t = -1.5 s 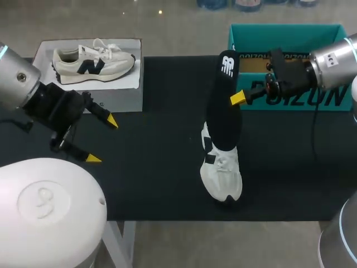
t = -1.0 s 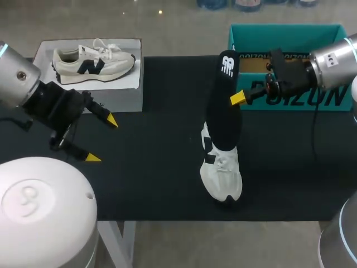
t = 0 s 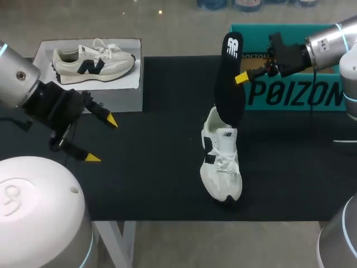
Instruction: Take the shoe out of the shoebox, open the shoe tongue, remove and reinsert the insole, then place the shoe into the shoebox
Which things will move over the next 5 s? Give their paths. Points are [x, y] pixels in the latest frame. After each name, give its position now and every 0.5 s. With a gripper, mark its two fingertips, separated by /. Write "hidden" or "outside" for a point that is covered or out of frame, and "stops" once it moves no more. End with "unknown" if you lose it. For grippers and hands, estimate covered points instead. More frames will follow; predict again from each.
black insole with white logo: [230, 80] [228, 89] [226, 97] [223, 90] [221, 77] [220, 72] [218, 74] [217, 76] [217, 75] [218, 73] [218, 70]
robot's right gripper: [236, 81]/[236, 82] [233, 85]/[234, 85] [231, 100]/[232, 100] [229, 92]/[230, 92] [226, 75]/[226, 75] [226, 80]/[226, 81] [219, 95]/[219, 95] [219, 88]/[220, 88] [224, 76]/[224, 76] stops

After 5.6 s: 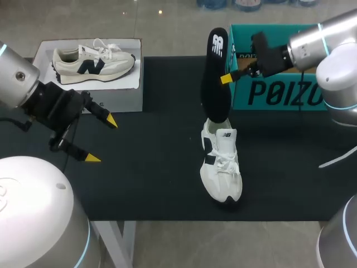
black insole with white logo: [216, 76] [216, 87] [216, 103] [216, 116] [217, 119] [219, 113] [221, 108] [221, 109] [221, 119] [222, 124] [222, 124]
robot's right gripper: [222, 81]/[222, 81] [222, 91]/[223, 91] [221, 104]/[221, 104] [220, 117]/[221, 117] [222, 125]/[222, 125] [225, 113]/[226, 113] [227, 111]/[227, 111] [227, 112]/[227, 111] [224, 123]/[224, 123] [226, 129]/[226, 129] [226, 129]/[226, 129]

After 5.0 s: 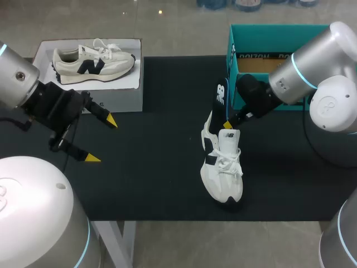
black insole with white logo: [222, 124] [222, 124] [221, 123] [220, 130] [220, 129] [219, 128] [220, 135] [220, 138] stops
robot's right gripper: [226, 129]/[226, 129] [226, 128]/[226, 128] [226, 127]/[226, 127] [225, 132]/[226, 132] [224, 124]/[229, 121] [225, 119]/[225, 119] [227, 127]/[227, 127] [226, 129]/[229, 128] [222, 124]/[227, 122] [225, 125]/[225, 125] [227, 129]/[227, 129]

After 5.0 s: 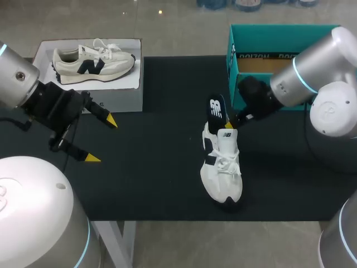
robot's right gripper: [227, 129]/[227, 129] [224, 131]/[231, 128] [219, 133]/[235, 126] [219, 133]/[235, 126] [211, 128]/[228, 120] [211, 116]/[228, 111] [219, 119]/[230, 115] [227, 116]/[227, 116] [227, 117]/[227, 117] [223, 112]/[228, 111] [224, 114]/[224, 113]

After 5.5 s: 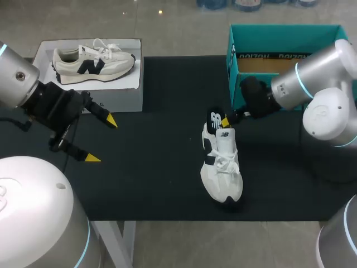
robot's right gripper: [223, 125]/[224, 125] [225, 133]/[226, 133] [219, 127]/[230, 125] [221, 125]/[227, 123] [217, 121]/[228, 117] [215, 115]/[220, 113] [213, 112]/[213, 112] [215, 110]/[215, 110] [215, 115]/[215, 115] [216, 119]/[216, 119] [216, 111]/[217, 111]

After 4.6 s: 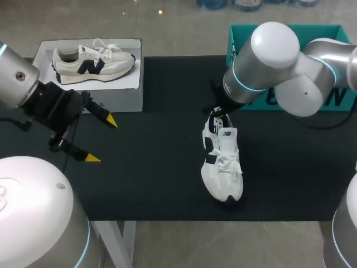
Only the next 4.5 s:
robot's right gripper: [216, 117]/[216, 117] [216, 111]/[216, 111] [220, 119]/[220, 119] [215, 117]/[215, 117] [205, 116]/[205, 116] [211, 119]/[211, 119] [213, 118]/[213, 118] [220, 120]/[220, 120] [221, 129]/[221, 129] [221, 127]/[221, 127]

